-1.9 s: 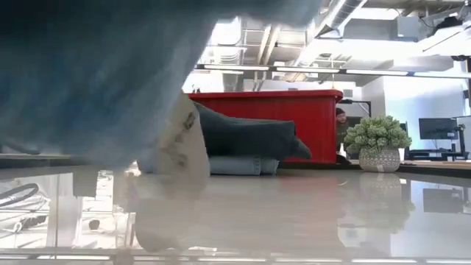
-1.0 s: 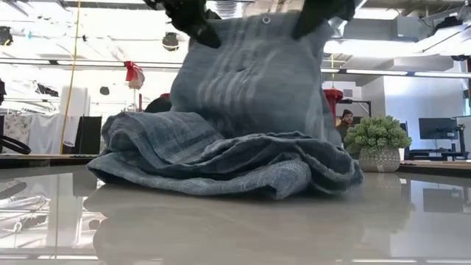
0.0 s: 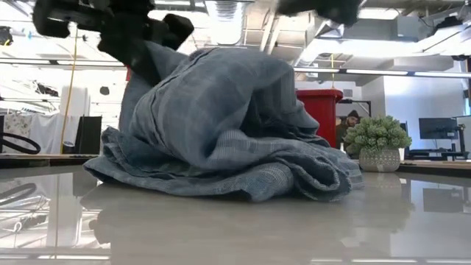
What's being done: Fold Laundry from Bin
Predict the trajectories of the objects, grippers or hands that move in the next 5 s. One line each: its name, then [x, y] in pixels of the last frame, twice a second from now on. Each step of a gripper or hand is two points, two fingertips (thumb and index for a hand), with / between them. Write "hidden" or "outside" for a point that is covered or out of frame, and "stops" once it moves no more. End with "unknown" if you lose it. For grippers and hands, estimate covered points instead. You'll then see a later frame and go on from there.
blue plaid garment: [222, 132] [211, 128] [200, 144] [199, 144] [199, 144] [210, 148] [224, 150] [221, 150] [218, 150] [232, 137] [260, 78]
robot's left gripper: [160, 82]/[160, 82] [123, 86]/[122, 86] [92, 84]/[61, 77] [111, 61]/[103, 32] [140, 118]/[146, 89] [145, 176]/[154, 148] [157, 179]/[166, 148] [152, 180]/[160, 148] [150, 181]/[159, 148] [175, 173]/[178, 166] [238, 52]/[238, 51]
robot's right gripper: outside outside/[239, 28] [169, 49]/[200, 84] [223, 20]/[248, 56] [302, 36]/[322, 68] outside/[371, 21] [353, 26]/[403, 104] [277, 89]/[310, 152] [246, 139]/[285, 182] [265, 165]/[268, 167] [273, 52]/[275, 54]

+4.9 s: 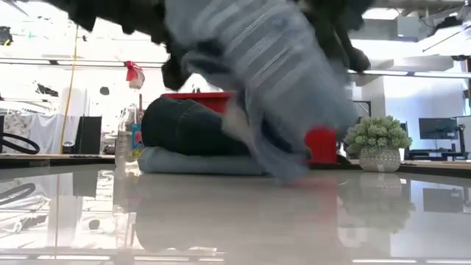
blue plaid garment: [263, 77] [244, 81] [241, 88] [238, 92] stops
hand on the right: outside outside outside outside outside outside outside [386, 33]/[401, 102] [438, 68]/[423, 110] outside outside
robot's left gripper: [242, 42]/[242, 41] [224, 71]/[224, 71] [205, 81]/[212, 74] [206, 36]/[212, 25] [227, 77]/[234, 74] [217, 74]/[221, 73] [202, 47]/[207, 47] [192, 54]/[197, 54] [195, 59]/[199, 58] [193, 63]/[197, 63] [191, 62]/[195, 62]
robot's right gripper: [269, 62]/[271, 64] [261, 69]/[262, 70] [256, 88]/[264, 97] [283, 61]/[291, 73] [264, 78]/[272, 89] [265, 35]/[274, 46] [271, 107]/[281, 113] [255, 138]/[263, 143] [254, 155]/[259, 157] [268, 133]/[268, 133] [267, 75]/[267, 75]

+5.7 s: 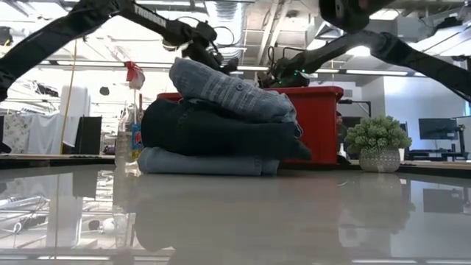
black Puma boxer briefs: hidden hidden hidden hidden hidden [214, 52] [195, 11] [146, 3] [158, 37] [96, 92] [136, 107]
hand on the left: outside [131, 10]/[77, 59] [40, 40]/[6, 94] [63, 10]/[26, 31] outside outside outside outside outside outside outside
robot's left gripper: [231, 88]/[235, 86] [233, 126]/[240, 122] [204, 156]/[212, 154] [206, 164]/[207, 164] [219, 105]/[219, 105] [218, 39]/[218, 39] outside outside outside outside outside
robot's right gripper: [248, 104]/[248, 106] [250, 105]/[251, 107] [251, 106]/[252, 108] [252, 107]/[253, 109] [258, 109]/[259, 111] [258, 86]/[258, 89] [266, 4]/[265, 8] outside outside outside outside

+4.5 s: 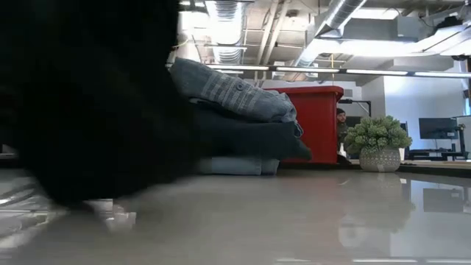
black Puma boxer briefs: [96, 92] [136, 107] [127, 95] [130, 91] [127, 92] [346, 110] [388, 115] [385, 117] [362, 114] [311, 106] [289, 98]
robot's left gripper: outside outside outside outside outside outside [172, 23]/outside [267, 103]/[263, 52] [306, 122]/[307, 116] [238, 40]/[238, 40] [158, 83]/[158, 83]

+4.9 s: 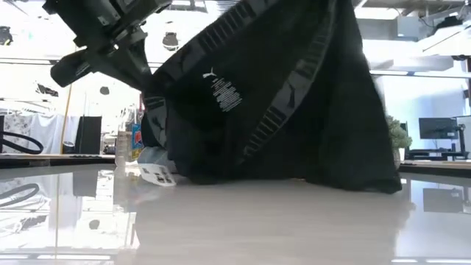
black Puma boxer briefs: [280, 102] [300, 95] [295, 99] [316, 99] [337, 99] [346, 101] [346, 104] [343, 107] [331, 107] [305, 103] [239, 92]
robot's left gripper: [152, 94]/[152, 94] outside [133, 54]/[133, 54] [89, 134]/[89, 134] [84, 96]/[76, 91] [156, 62]/[145, 41] [237, 128]/[237, 119] [262, 119]/[255, 110] [239, 132]/[239, 132] [184, 62]/[184, 62] outside

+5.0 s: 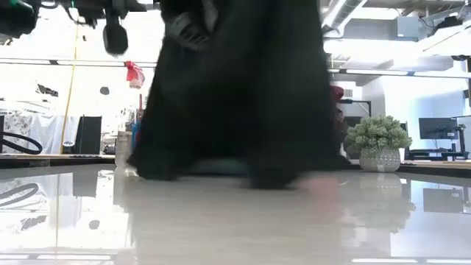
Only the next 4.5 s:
black Puma boxer briefs: [239, 92] [177, 106] [134, 110] [93, 106] [75, 132] [80, 129] [112, 117] [151, 103] [165, 146] [177, 181]
robot's right gripper: outside outside outside outside [203, 110]/[207, 129] [201, 168]/[205, 171] [276, 20]/[275, 33] outside outside [175, 120]/[185, 134]

